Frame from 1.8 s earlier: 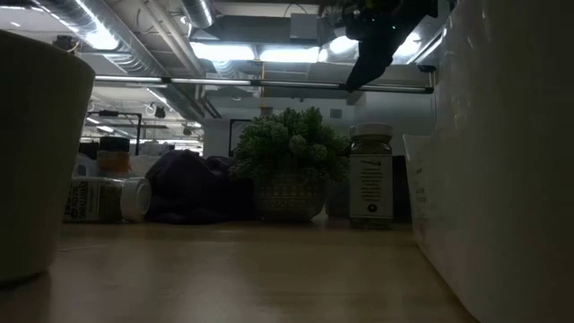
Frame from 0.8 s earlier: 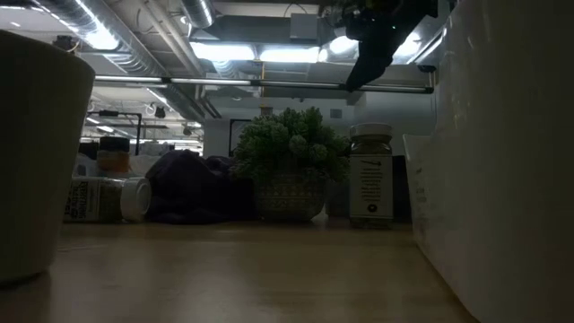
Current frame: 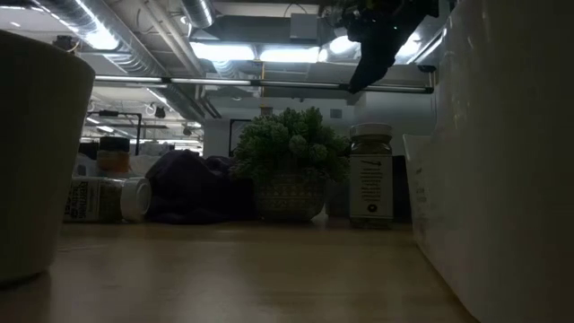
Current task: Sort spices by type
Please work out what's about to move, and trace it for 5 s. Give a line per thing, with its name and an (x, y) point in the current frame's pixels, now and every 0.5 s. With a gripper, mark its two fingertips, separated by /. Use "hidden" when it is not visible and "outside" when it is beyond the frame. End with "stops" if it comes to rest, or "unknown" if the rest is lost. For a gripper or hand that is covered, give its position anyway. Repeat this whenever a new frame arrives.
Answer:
black-capped spice jar with purple label: hidden hidden hidden hidden hidden hidden hidden (35, 45) (131, 79) (168, 110) (166, 140)
robot's left gripper: outside outside outside outside outside outside outside (23, 51)/(43, 31) (137, 71)/(151, 54) (152, 96)/(166, 87) (147, 129)/(159, 127)

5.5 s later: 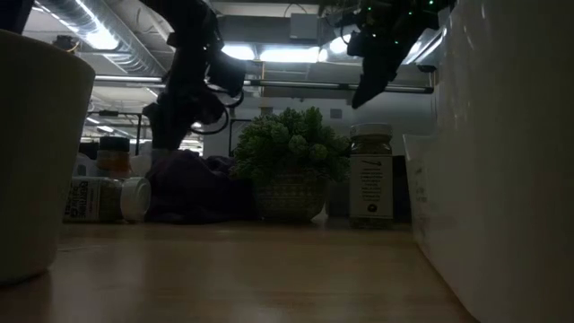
white-capped glass spice jar with cream label: (371, 176) (371, 176) (371, 176) (371, 176) (371, 176) (371, 176) (371, 176) (371, 176) (371, 176) (359, 162) (300, 92)
robot's left gripper: (158, 152)/(168, 151) (159, 152)/(170, 151) (155, 151)/(163, 148) (185, 138)/(192, 133) (231, 91)/(240, 84) (222, 78)/(228, 69) (219, 107)/(223, 98) (229, 98)/(231, 86) (230, 94)/(231, 81) (229, 90)/(229, 76) (230, 86)/(228, 70)
robot's right gripper: (353, 104)/(354, 110) (353, 104)/(353, 109) (353, 104)/(353, 109) (353, 104)/(354, 109) (346, 82)/(343, 96) (360, 75)/(359, 89) (361, 102)/(363, 115) (363, 109)/(362, 123) (361, 144)/(361, 148) (359, 142)/(359, 147) (340, 80)/(339, 100)

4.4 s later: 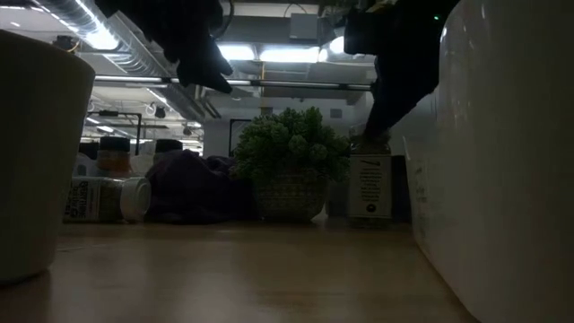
white-capped glass spice jar with cream label: (370, 176) (312, 106) (253, 35) (194, 9) (133, 13) (73, 17) (55, 28) hidden hidden hidden hidden
white plastic basket with oval handle: (27, 157) (27, 157) (27, 157) (27, 157) (27, 157) (27, 157) (37, 158) (54, 159) (64, 160) stops
robot's left gripper: (229, 91)/(230, 77) (230, 87)/(228, 71) (218, 57)/(216, 37) (176, 38)/(176, 18) (173, 39)/(173, 19) (173, 49)/(173, 31) (178, 57)/(179, 40) (181, 65)/(183, 49) (184, 68)/(185, 54) (184, 68)/(185, 54) (183, 75)/(181, 58)
robot's right gripper: (361, 144)/(361, 148) (343, 100)/(343, 115) outside/(294, 20) outside outside outside outside/(48, 2) (45, 32)/(49, 60) (57, 50)/(61, 73) (63, 38)/(67, 67) outside/(193, 7)

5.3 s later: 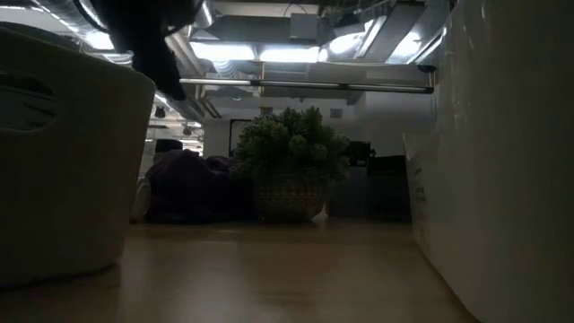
white-capped herb jar with bold lettering: (104, 199) (104, 199) hidden hidden hidden hidden hidden hidden hidden (136, 119) (128, 43)
robot's left gripper: (183, 98)/(178, 82) (164, 142)/(154, 129) (142, 182)/(126, 179) (140, 200)/(122, 201) (138, 191)/(132, 188) (112, 177)/(116, 174) (105, 188)/(111, 185) (95, 202)/(99, 202) (116, 188)/(120, 185) (184, 117)/(191, 107) (162, 42)/(169, 24)
robot's right gripper: outside outside/(330, 4) outside/(339, 15) outside/(340, 15) outside/(340, 15) (352, 8)/(342, 28) (354, 16)/(344, 35) (354, 16)/(344, 35) (354, 17)/(342, 35) (346, 13)/(336, 31) (346, 13)/(337, 31)

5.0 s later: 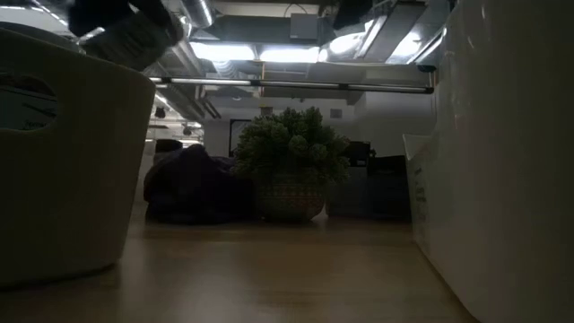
white-capped herb jar with bold lettering: (128, 43) (82, 29) hidden hidden hidden hidden hidden hidden hidden hidden hidden
robot's left gripper: (162, 42)/(169, 24) (111, 28)/(112, 1) (86, 67)/(83, 46) (85, 100)/(81, 84) (80, 103)/(72, 84) (92, 51)/(83, 19) (147, 14)/outside (177, 18)/(187, 12) (242, 22)/(244, 16) (187, 68)/(187, 61) (149, 79)/(147, 70)
robot's right gripper: (346, 13)/(337, 31) (340, 8)/(332, 28) (338, 6)/(334, 29) (337, 6)/(334, 29) (337, 6)/(334, 29) (341, 8)/(338, 32) (388, 25)/(382, 45) (403, 12)/(392, 35) (417, 3)/(411, 21) (443, 5)/(435, 21) (462, 56)/(462, 73)

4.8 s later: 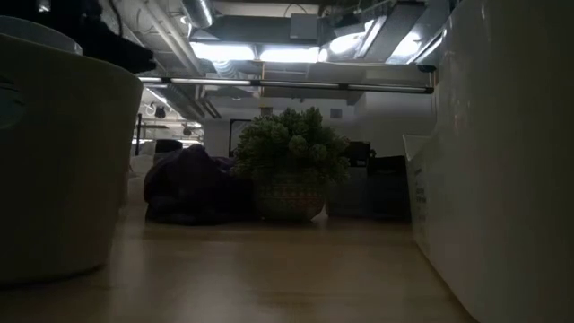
robot's left gripper: (157, 66)/(155, 58) (153, 89)/(149, 80) (159, 93)/(152, 83) stops
robot's right gripper: (458, 27)/(453, 47) (444, 77)/(445, 99) (444, 109)/(449, 127) (455, 129)/(460, 142) (446, 127)/(452, 140) (451, 125)/(456, 140) (465, 146)/(468, 159) (473, 172)/(475, 180) (473, 168)/(474, 177) (446, 92)/(446, 115) (450, 12)/(442, 53)

